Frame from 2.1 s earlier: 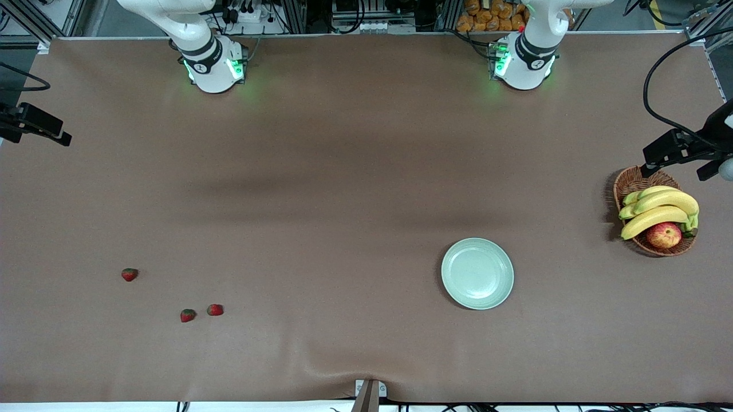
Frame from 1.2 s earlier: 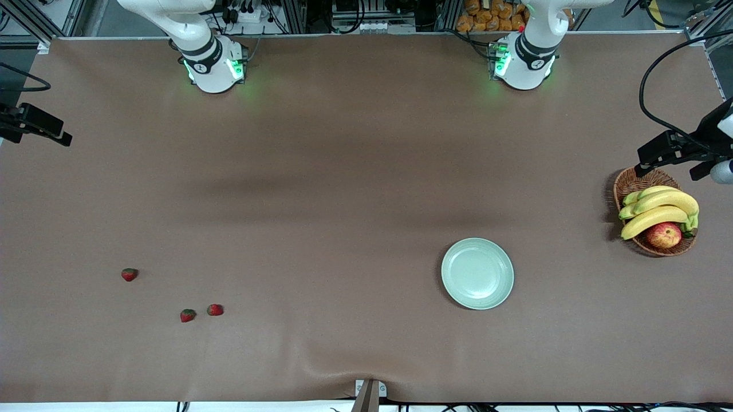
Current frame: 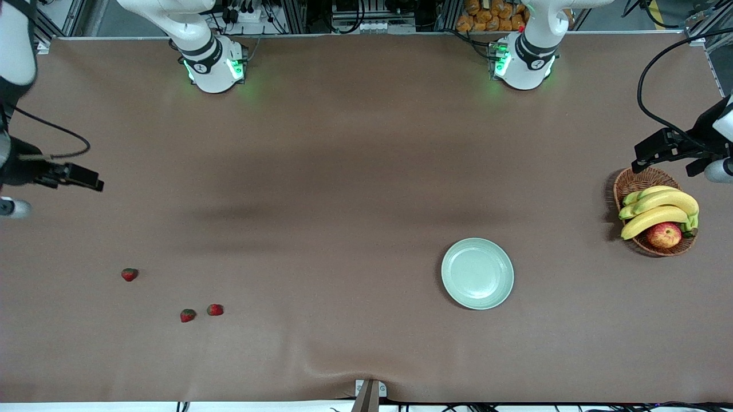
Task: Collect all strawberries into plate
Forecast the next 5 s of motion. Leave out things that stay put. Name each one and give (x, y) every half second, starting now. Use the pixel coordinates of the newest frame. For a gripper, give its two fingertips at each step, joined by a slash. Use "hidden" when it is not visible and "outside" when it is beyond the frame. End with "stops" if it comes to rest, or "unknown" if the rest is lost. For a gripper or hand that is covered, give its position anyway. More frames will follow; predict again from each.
red strawberry: (188, 315) (188, 315) (188, 315) hidden hidden hidden hidden hidden hidden (315, 273) (361, 244)
robot's left gripper: (629, 176)/(676, 178) (631, 176)/(678, 178) (629, 175)/(676, 177) (628, 175)/(675, 177) (628, 175)/(675, 177) (628, 175)/(674, 177) (625, 176)/(671, 178) (625, 176)/(671, 178) (624, 177)/(669, 179) (615, 180)/(660, 183) (578, 188)/(619, 193)
robot's right gripper: (59, 184)/(101, 187) (106, 246)/(142, 249) (145, 285)/(178, 290) (152, 297)/(181, 310) (162, 298)/(186, 315) (170, 300)/(192, 317) (178, 306)/(190, 316) (176, 309)/(184, 314) (226, 299)/(235, 304) (310, 268)/(319, 273) (357, 237)/(365, 242)

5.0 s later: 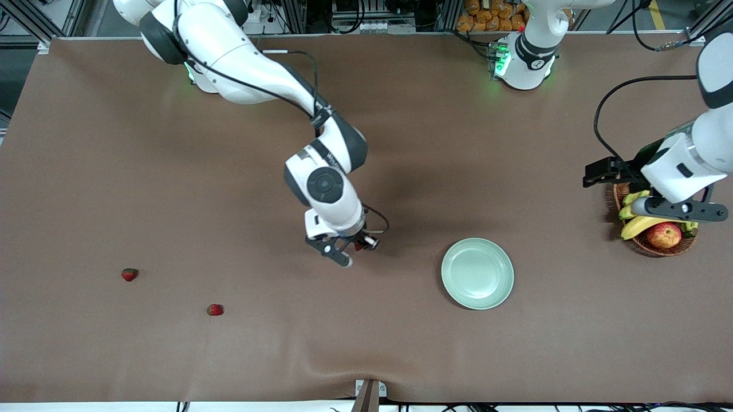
red strawberry: (360, 245) (386, 218) (392, 209) hidden (392, 209) (392, 209) hidden hidden hidden hidden hidden
robot's left gripper: (580, 188)/(620, 193) (569, 191)/(608, 197) (550, 192)/(588, 199) (503, 196)/(540, 201) (454, 205)/(489, 209) (408, 209)/(441, 212) (376, 208)/(406, 212) (371, 210)/(400, 215) (371, 206)/(398, 211) (379, 207)/(399, 212) (380, 205)/(400, 209)
robot's right gripper: (355, 238)/(363, 244) (384, 210)/(392, 215) (386, 204)/(394, 210) (356, 207)/(379, 226) (271, 241)/(299, 261) (182, 270)/(213, 284) (160, 280)/(189, 292) (176, 292)/(203, 303) (197, 299)/(223, 311) (195, 300)/(220, 314) (199, 302)/(222, 318)

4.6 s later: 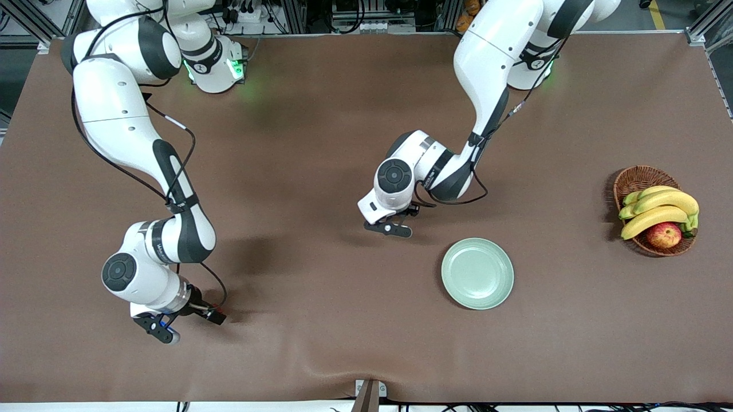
red strawberry: hidden hidden hidden hidden hidden (225, 316) hidden hidden hidden (384, 261) (384, 261)
robot's left gripper: (379, 207)/(400, 211) (381, 205)/(400, 208) (385, 206)/(397, 209) (391, 209)/(401, 211) (440, 238)/(451, 240) (471, 257)/(481, 259) (460, 258)/(482, 263) (452, 258)/(484, 265) (438, 252)/(470, 258) (417, 248)/(449, 253) (394, 262)/(425, 268)
robot's right gripper: (196, 301)/(220, 316) (201, 302)/(223, 318) (205, 304)/(223, 317) (211, 308)/(219, 314) (207, 310)/(215, 316) (238, 305)/(246, 311) (333, 270)/(342, 276) (375, 246)/(384, 251) (366, 249)/(384, 260) (289, 264)/(315, 283) (180, 279)/(210, 294)

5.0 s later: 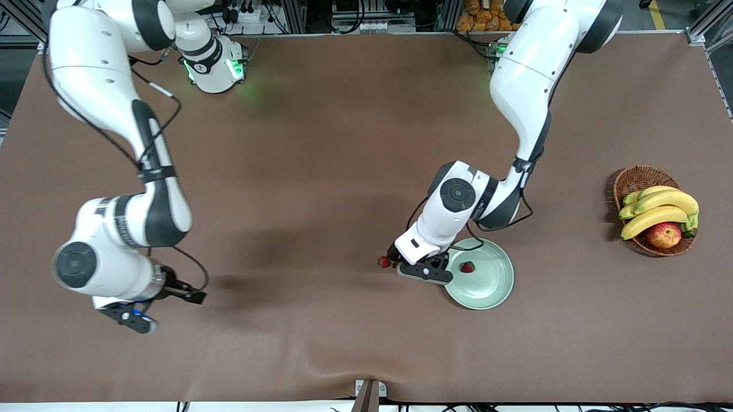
robot's left gripper: (392, 263)/(422, 269) (366, 263)/(395, 270) (361, 259)/(387, 266) (365, 260)/(388, 268) (368, 261)/(386, 268) (374, 263)/(385, 267) (384, 265)/(394, 269) (426, 267)/(436, 271) (455, 263)/(465, 267) (455, 258)/(480, 268) (448, 263)/(478, 275)
robot's right gripper: (171, 279)/(201, 293) (124, 267)/(157, 274) (85, 265)/(121, 264) (99, 264)/(130, 267) (112, 263)/(140, 268) (108, 267)/(135, 272) (113, 268)/(135, 272) (120, 271)/(130, 273) (142, 267)/(152, 269) (189, 259)/(199, 264) (280, 241)/(289, 247)

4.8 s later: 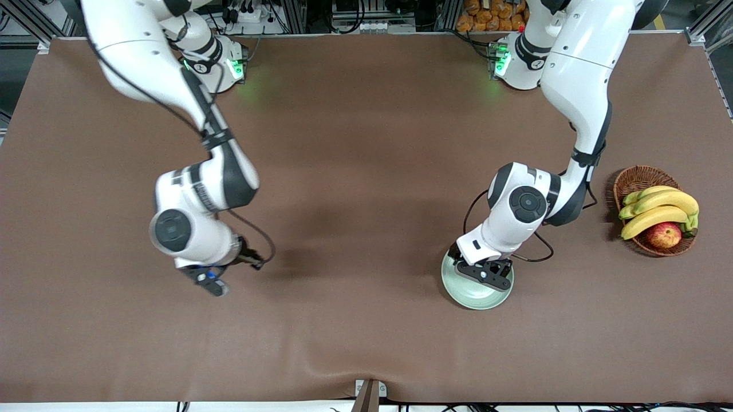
robot's left gripper: (451, 262)/(481, 274) (434, 262)/(464, 273) (403, 250)/(434, 259) (393, 245)/(424, 253) (364, 231)/(394, 237) (346, 221)/(375, 228) (351, 224)/(374, 229) (356, 226)/(369, 229) (357, 227)/(367, 229) (376, 243)/(387, 245) (448, 263)/(460, 266)
robot's right gripper: (249, 250)/(258, 256) (333, 226)/(341, 232) (358, 223)/(367, 230) (328, 229)/(351, 248) (230, 243)/(259, 259) (145, 232)/(177, 243) (76, 189)/(118, 192) (44, 149)/(90, 149) (46, 142)/(91, 144) (26, 138)/(73, 142) (14, 142)/(61, 147)

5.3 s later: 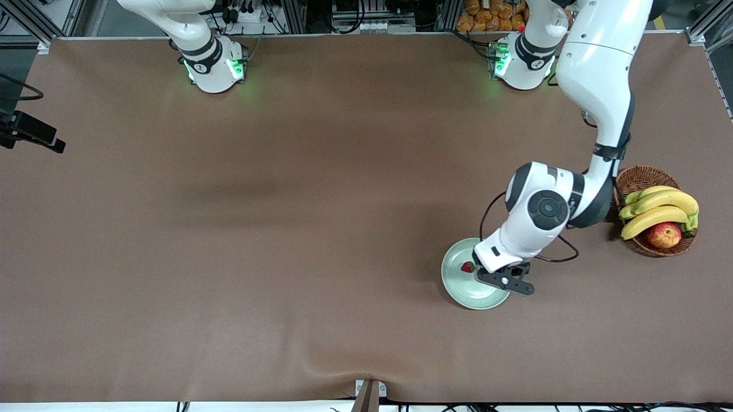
robot's left gripper: (479, 268)/(490, 272) (474, 272)/(493, 278) (472, 278)/(504, 289) (492, 290)/(527, 299) (504, 292)/(540, 301) (529, 276)/(567, 283) (543, 244)/(586, 252) (577, 191)/(625, 198) (599, 142)/(651, 148) (616, 151)/(667, 152) (633, 152)/(685, 152)

